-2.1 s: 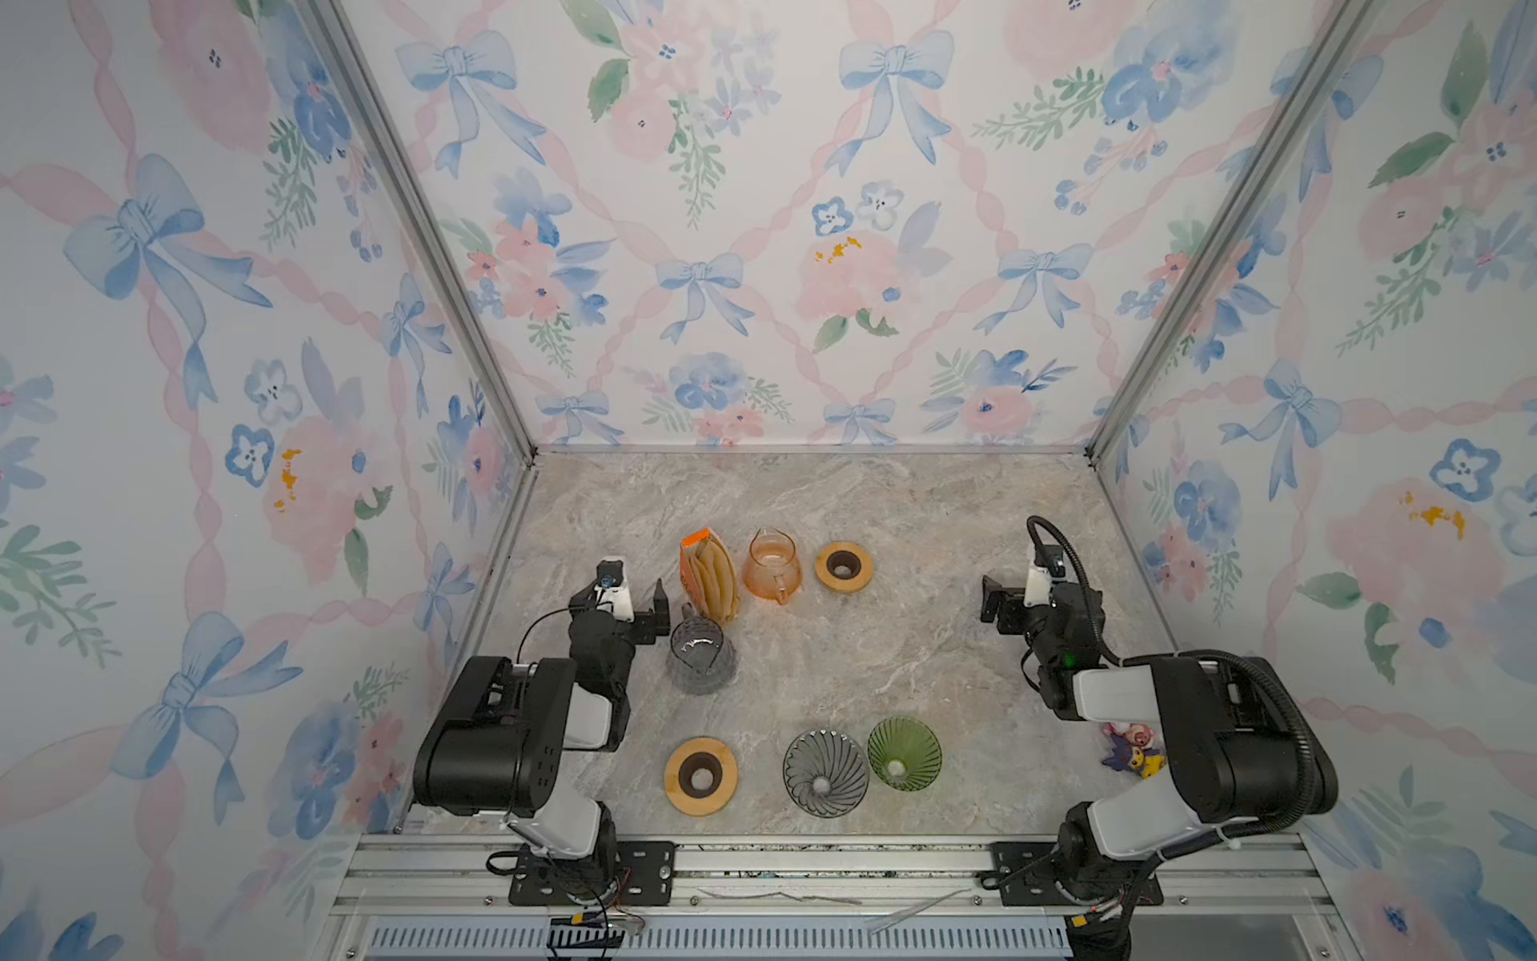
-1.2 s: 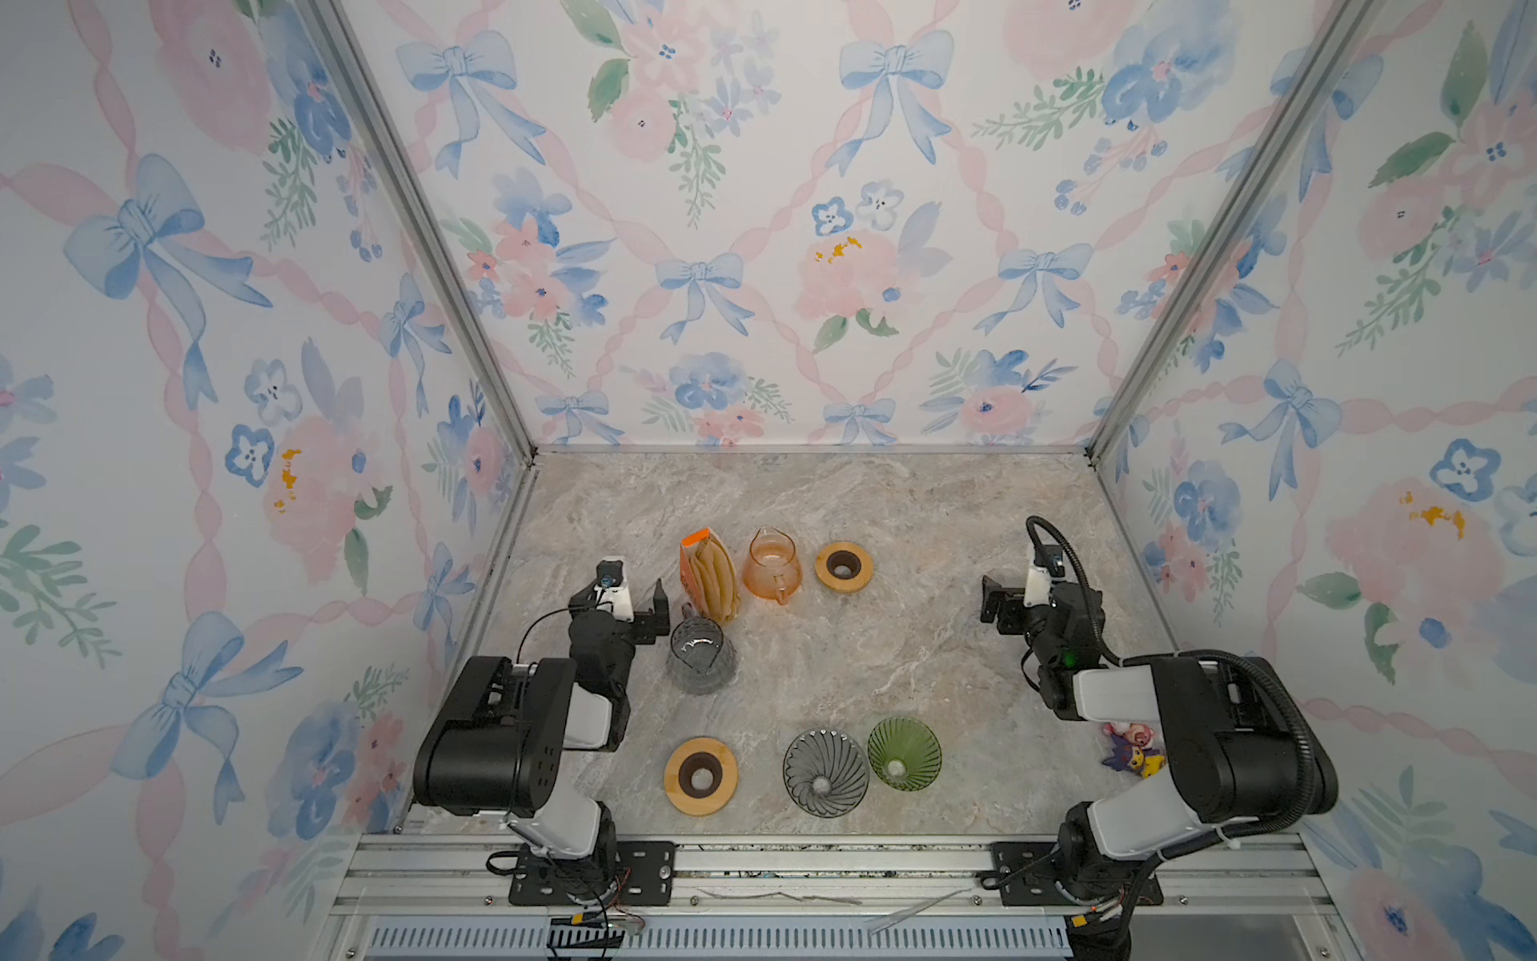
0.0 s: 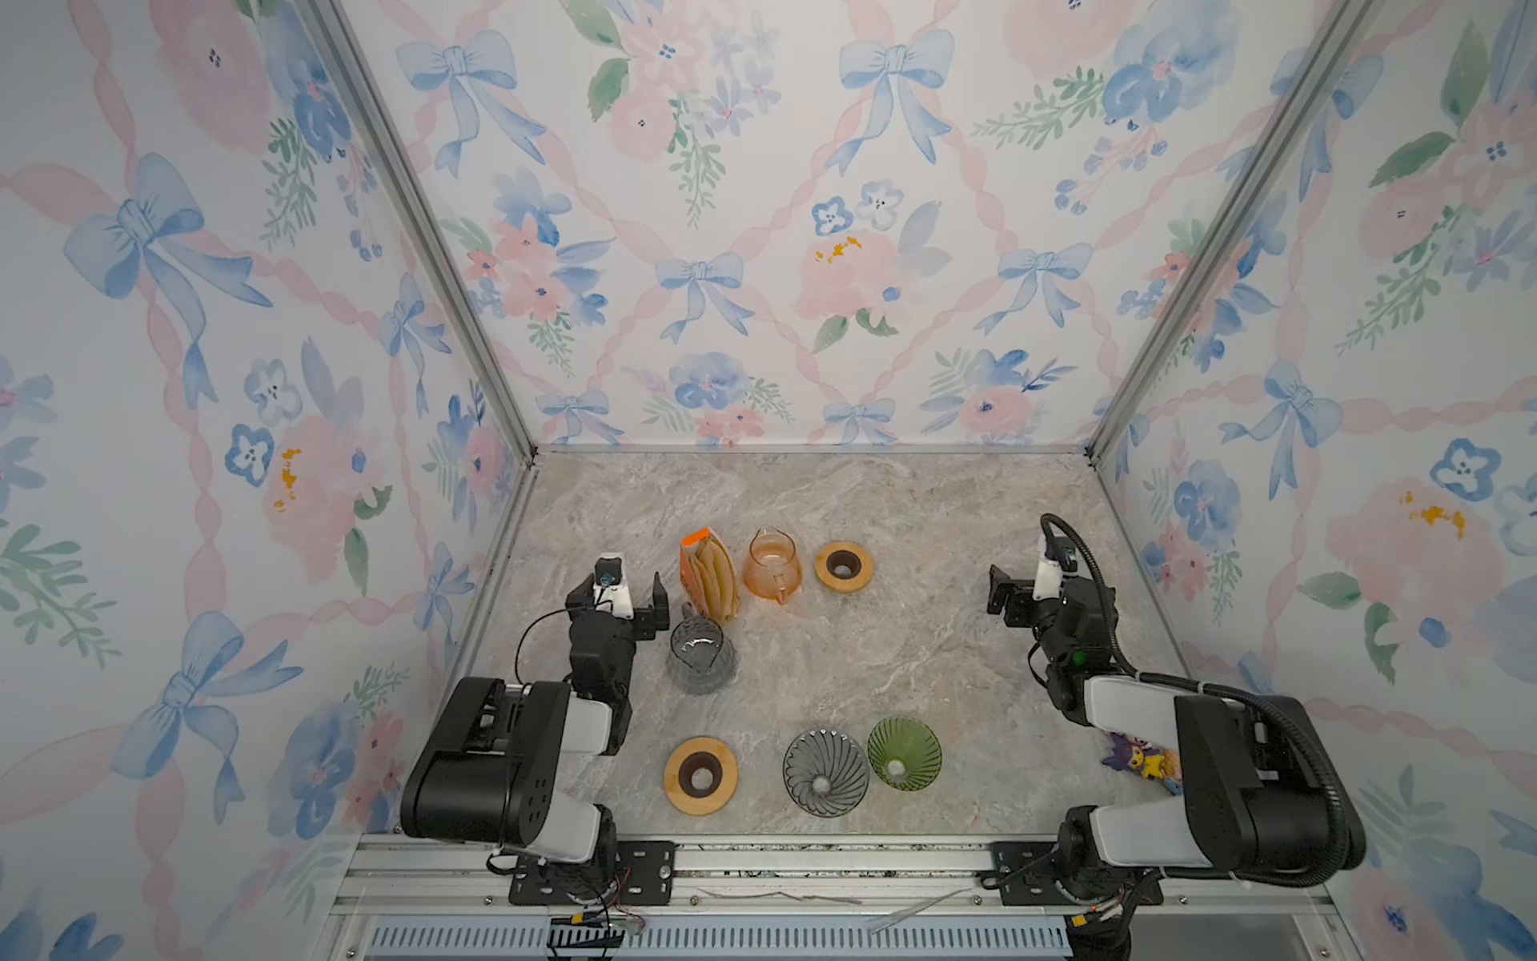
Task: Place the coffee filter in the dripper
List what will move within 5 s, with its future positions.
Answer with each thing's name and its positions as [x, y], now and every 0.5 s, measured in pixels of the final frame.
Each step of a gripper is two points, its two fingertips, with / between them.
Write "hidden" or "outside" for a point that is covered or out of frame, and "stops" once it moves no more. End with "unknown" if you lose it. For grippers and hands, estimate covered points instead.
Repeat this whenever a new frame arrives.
grey glass carafe: [699, 656] [699, 656] [699, 656] [699, 656] [699, 656] [720, 659] [748, 663] [794, 653] [875, 646] [908, 665] [908, 665]
robot's left gripper: [597, 572]/[656, 572] [594, 548]/[656, 539] [633, 598]/[690, 581] [652, 634]/[696, 622] [663, 645]/[690, 638] [683, 642]/[692, 640] [709, 651]/[711, 651] [771, 628]/[772, 628] [862, 624]/[863, 624] [894, 640]/[897, 641] [893, 638]/[904, 640]
robot's right gripper: [991, 569]/[1049, 570] [996, 531]/[1055, 539] [945, 568]/[1001, 577] [922, 602]/[979, 604] [922, 608]/[979, 612] [925, 611]/[982, 616] [931, 614]/[990, 618] [941, 615]/[1002, 621] [992, 619]/[1053, 640] [1005, 632]/[1064, 658] [1001, 633]/[1059, 658]

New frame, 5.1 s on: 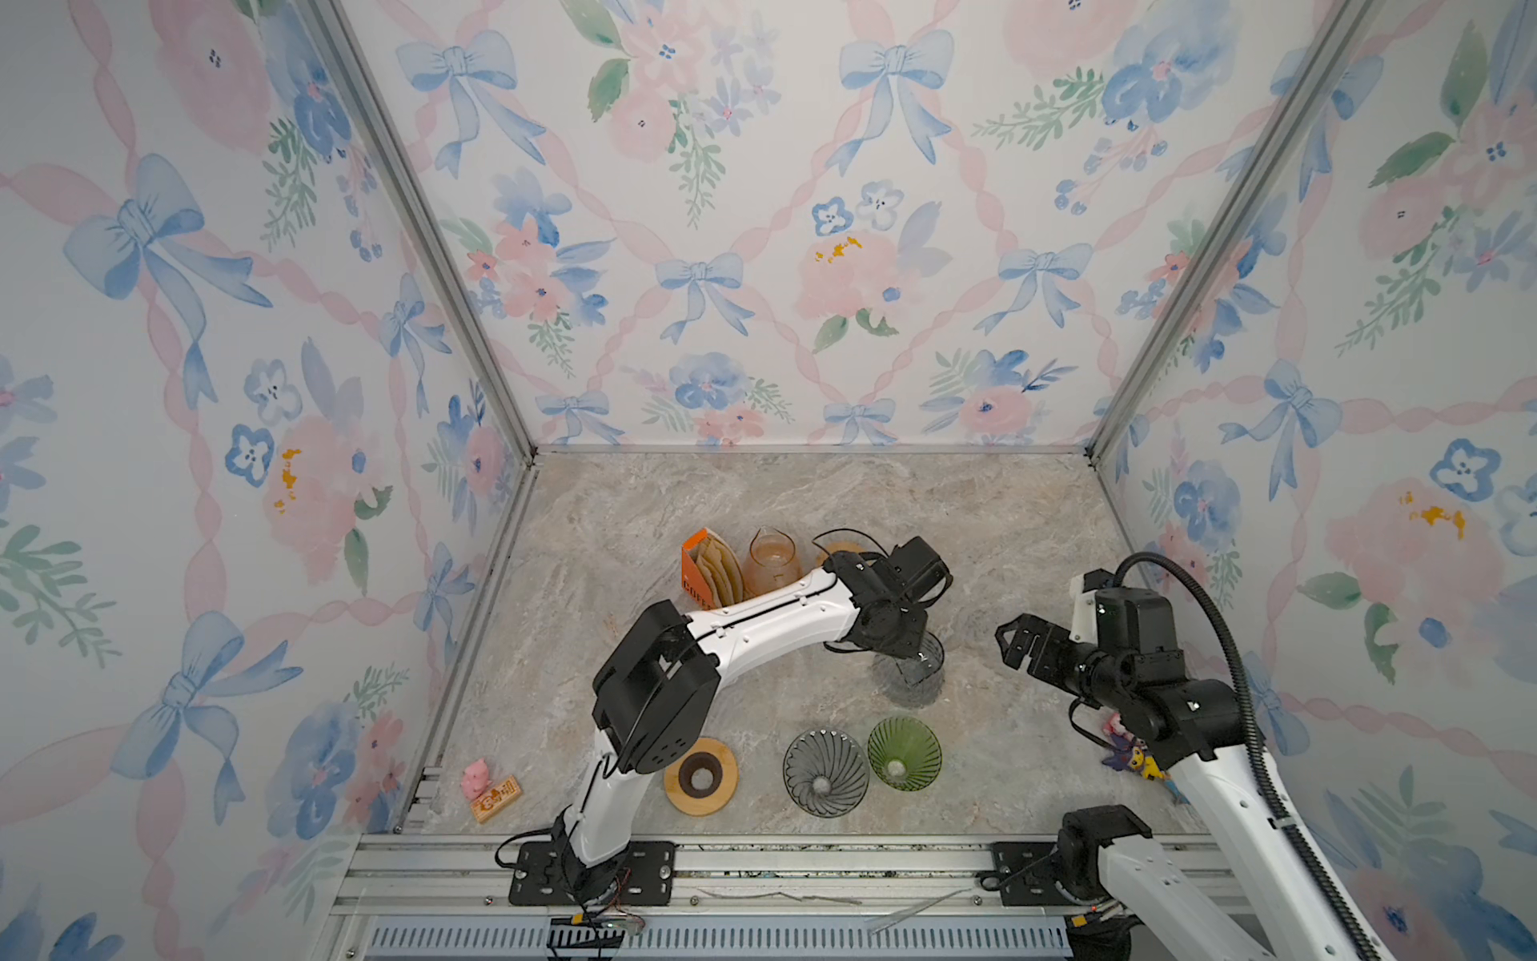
wooden dripper ring: [843, 567] [843, 567] [843, 567] [843, 567] [843, 567] [841, 566] [839, 565] [855, 555] [900, 543] [930, 577] [926, 628]
robot's left gripper: [892, 637]/[905, 640] [868, 562]/[890, 563] [838, 542]/[860, 540] [822, 541]/[847, 538] [818, 550]/[845, 545] [819, 553]/[845, 548] [820, 553]/[845, 547] [824, 552]/[848, 546] [848, 520]/[872, 521] [845, 550]/[877, 575] [867, 568]/[904, 606]
robot's right gripper: [998, 632]/[1055, 656] [959, 581]/[996, 600] [908, 545]/[933, 563] [870, 553]/[894, 571] [861, 558]/[883, 575] [855, 556]/[874, 571] [848, 556]/[856, 563] [864, 542]/[868, 546] [921, 521]/[925, 525] [948, 570]/[953, 574] [946, 625]/[950, 630]

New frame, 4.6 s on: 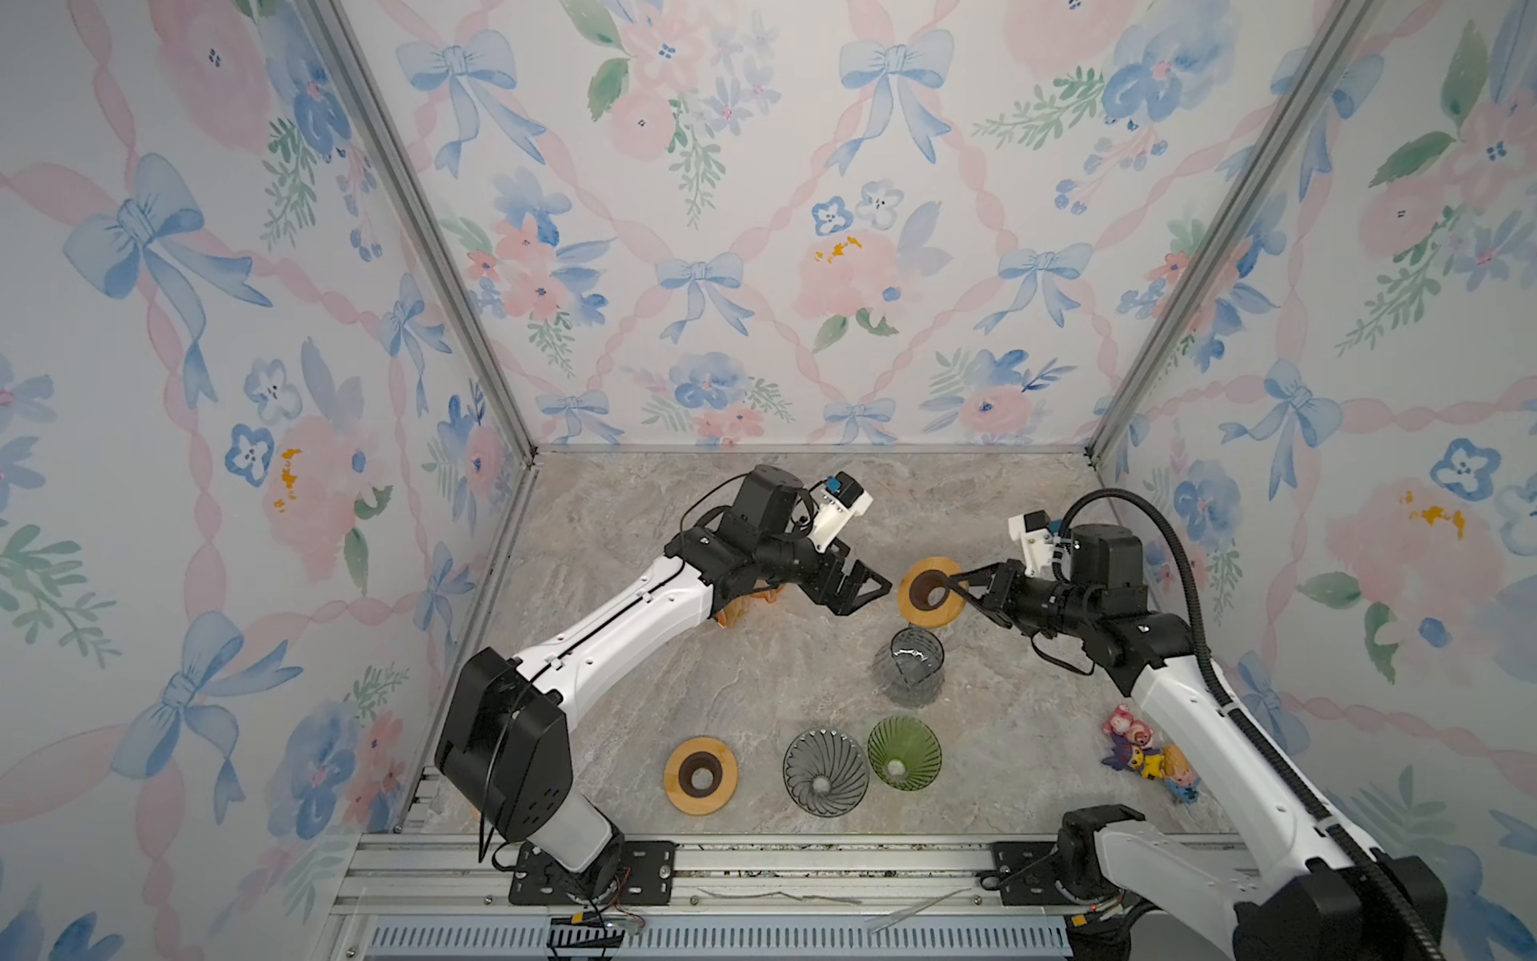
wooden dripper ring: [932, 591] [925, 637] stops
robot's left gripper: [852, 554]/[889, 588] [864, 566]/[903, 604] [859, 563]/[900, 600] [858, 564]/[899, 601] [859, 567]/[900, 604] [861, 570]/[902, 606] [862, 573]/[903, 608] [863, 574]/[904, 610] [863, 574]/[904, 610] [857, 573]/[898, 610] [811, 656]/[853, 676]
robot's right gripper: [950, 583]/[954, 587] [944, 625]/[948, 631] [937, 625]/[941, 631] [940, 631]/[947, 640] [955, 645]/[970, 657] [938, 648]/[960, 666] [927, 653]/[949, 669] [932, 650]/[948, 663] [937, 650]/[960, 667] [937, 677]/[968, 682] [918, 724]/[947, 718]

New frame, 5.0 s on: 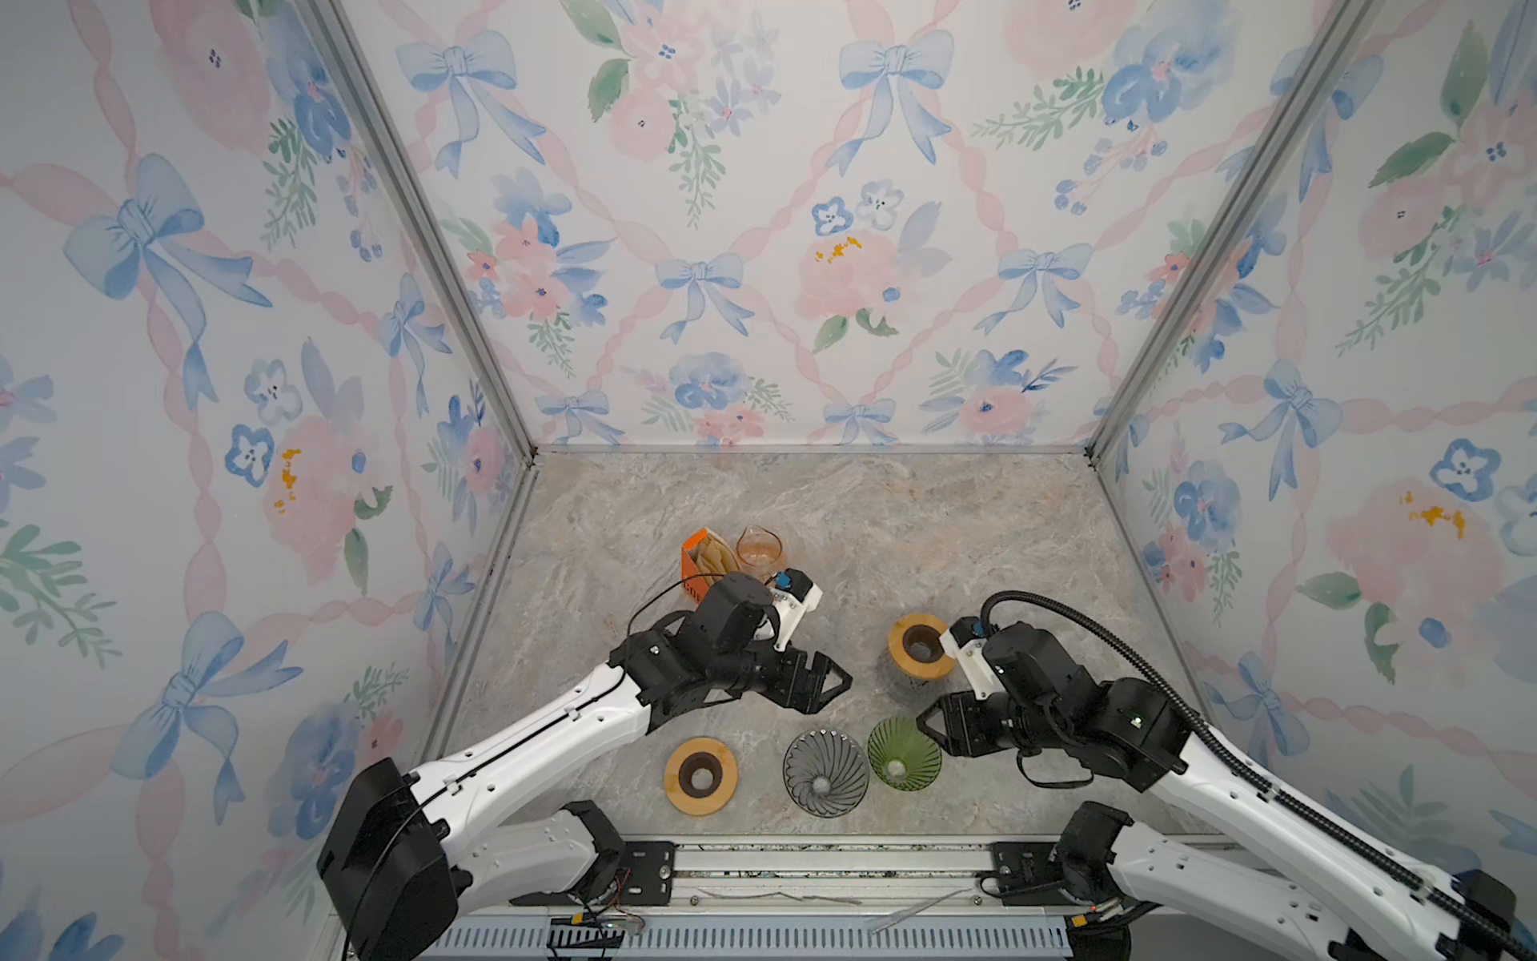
grey ribbed glass dripper: [824, 771] [824, 771] [824, 771] [822, 769] [828, 719] [834, 688] [839, 666] [846, 660] [861, 647] [911, 629] [926, 625]
robot's left gripper: [808, 662]/[849, 680] [772, 738]/[805, 739] [783, 758]/[803, 759] [794, 758]/[798, 758] [801, 717]/[802, 717] [805, 673]/[806, 673] [814, 659]/[815, 659] [817, 654]/[821, 654] [808, 650]/[847, 648] [802, 615]/[848, 635] [815, 614]/[857, 642]
robot's right gripper: [917, 724]/[946, 719] [909, 721]/[938, 714] [914, 718]/[942, 710] [918, 712]/[946, 707] [896, 702]/[922, 701] [866, 668]/[889, 669] [858, 655]/[874, 656] [867, 656]/[874, 656] [881, 643]/[886, 643] [935, 634]/[940, 636] [955, 631]/[961, 633]

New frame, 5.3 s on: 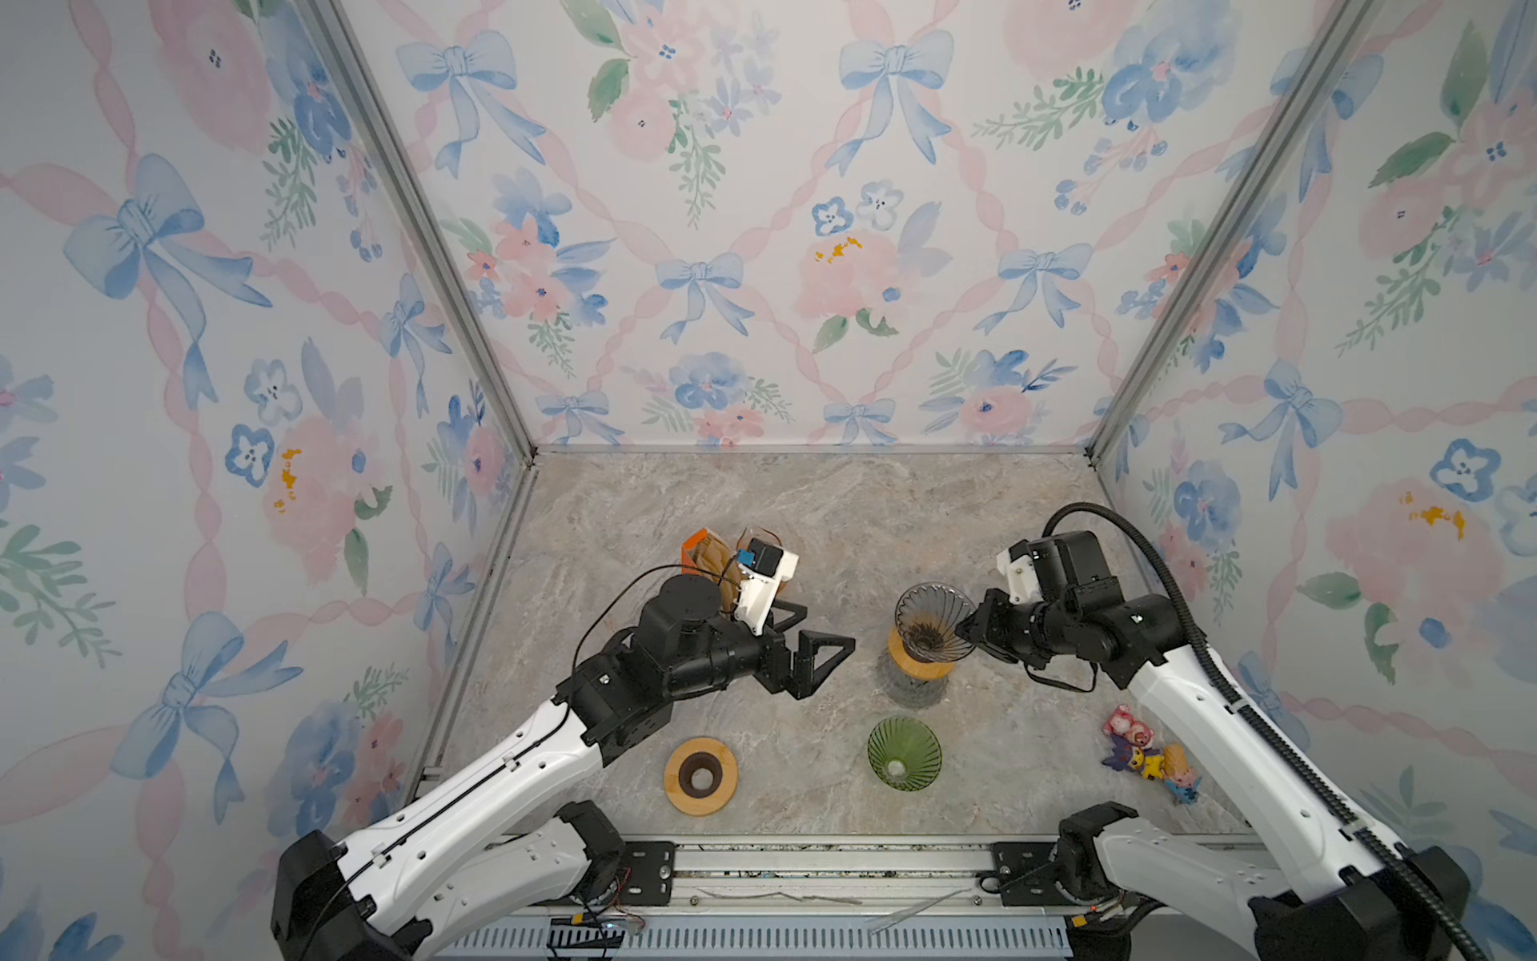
robot's left gripper: [809, 614]/[851, 645] [807, 614]/[849, 644] [807, 615]/[851, 644] [809, 614]/[853, 644] [811, 615]/[854, 645] [810, 615]/[855, 644] [777, 609]/[831, 627] [719, 588]/[760, 583] [697, 568]/[719, 564] [696, 568]/[712, 565] [700, 571]/[707, 570]
robot's right gripper: [957, 629]/[962, 632] [955, 630]/[960, 633] [953, 628]/[958, 632] [951, 631]/[957, 634] [950, 631]/[958, 636] [951, 629]/[966, 637] [963, 622]/[990, 633] [979, 612]/[1012, 616] stops

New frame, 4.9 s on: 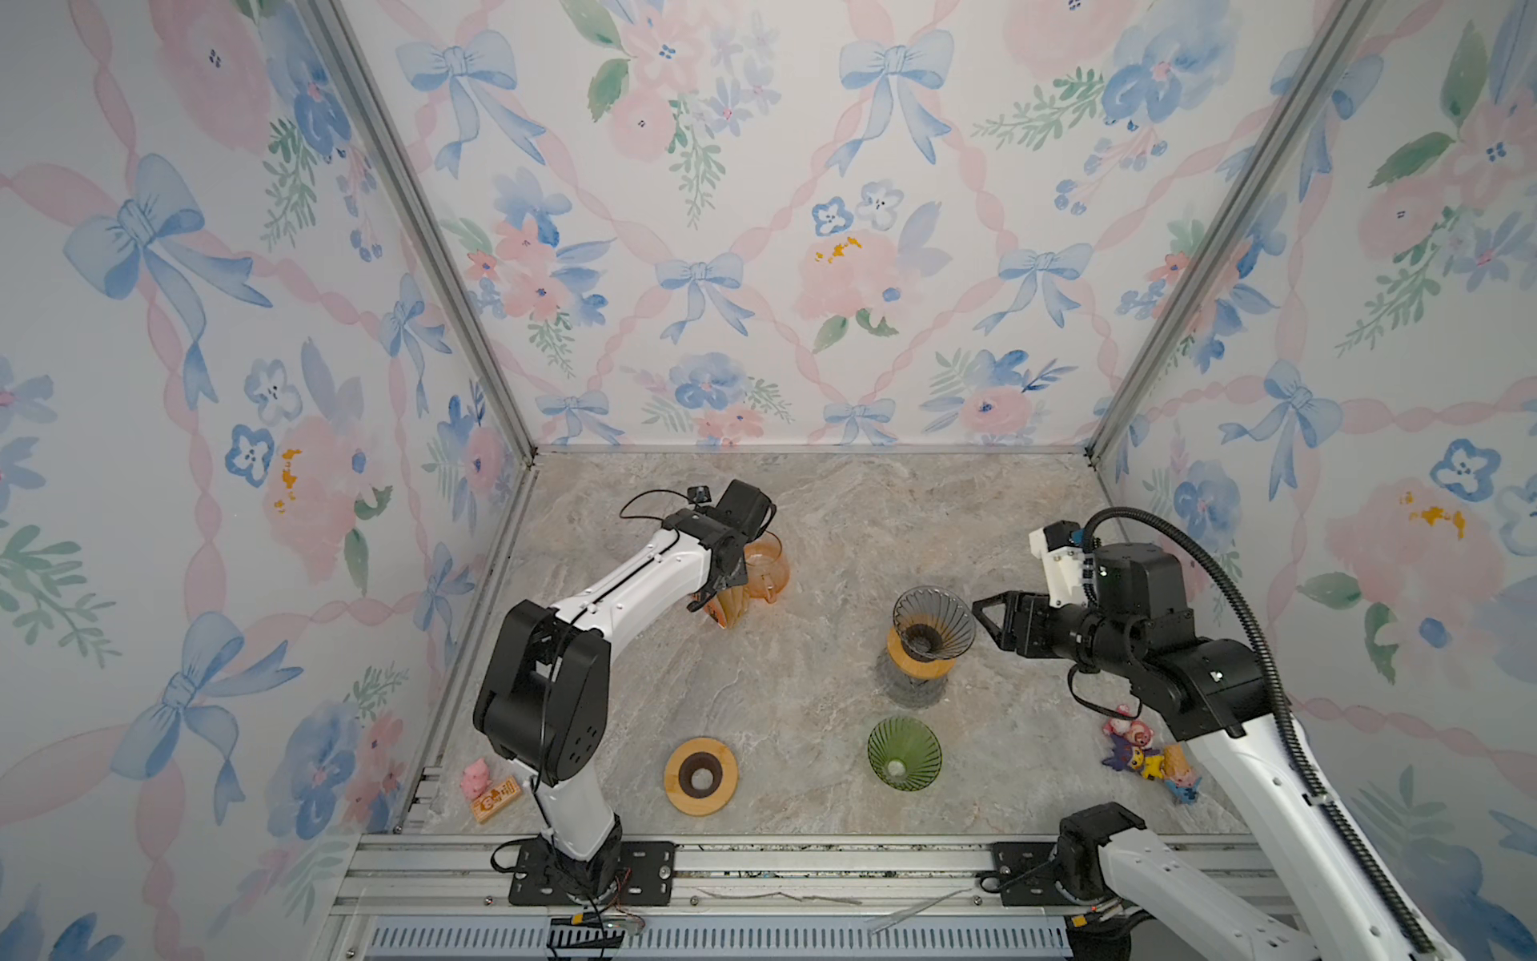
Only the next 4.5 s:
brown paper coffee filter: [725, 586] [725, 589] [725, 589] [725, 589] [725, 589] [725, 589] [728, 581] [829, 579] [920, 601] [935, 614]
robot's left gripper: [699, 570]/[708, 569] [705, 571]/[706, 570] [706, 567]/[709, 566] [706, 567]/[708, 567] [706, 569]/[707, 568] [710, 568]/[710, 568] [719, 560]/[719, 560] [825, 550]/[825, 550] [908, 568]/[908, 568] [923, 586]/[923, 586]
robot's right gripper: [974, 607]/[1010, 609] [974, 607]/[1009, 610] [973, 605]/[1009, 608] [973, 604]/[1008, 607] [973, 604]/[1008, 607] [974, 604]/[1009, 607] [975, 605]/[1009, 609] [960, 621]/[991, 614] [993, 625]/[1031, 621] [995, 631]/[1032, 628]

